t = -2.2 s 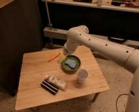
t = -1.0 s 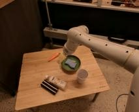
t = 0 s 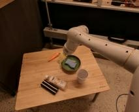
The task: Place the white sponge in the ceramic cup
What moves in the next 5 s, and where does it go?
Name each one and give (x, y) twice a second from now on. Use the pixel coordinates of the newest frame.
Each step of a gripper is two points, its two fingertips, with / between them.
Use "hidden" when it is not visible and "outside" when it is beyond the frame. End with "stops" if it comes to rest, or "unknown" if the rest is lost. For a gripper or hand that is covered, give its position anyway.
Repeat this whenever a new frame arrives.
robot's right gripper: (59, 61)/(68, 52) (62, 60)/(68, 48) (62, 59)/(68, 48) (59, 63)/(65, 52) (62, 64)/(68, 54) (63, 65)/(69, 56) (63, 65)/(69, 56) (63, 65)/(70, 57) (64, 66)/(70, 59) (67, 63)/(68, 62) (67, 63)/(67, 62)

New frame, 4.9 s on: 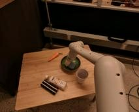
pale blue-white sponge: (70, 65) (70, 62) (71, 55) (76, 52) (79, 60) (77, 68) (79, 70) (81, 70) (81, 70) stops
robot's right gripper: (67, 63)/(67, 62) (67, 59)/(67, 58) (68, 50)/(68, 49) (77, 49)/(77, 49) (79, 57)/(79, 56) (74, 64)/(74, 63) (80, 66)/(81, 65) (79, 65)/(80, 64) (80, 65)/(80, 65) stops

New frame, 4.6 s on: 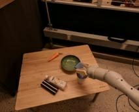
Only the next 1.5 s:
robot's right gripper: (79, 66)/(80, 65) (79, 66)/(79, 66) (76, 70)/(81, 66) (74, 72)/(85, 64)

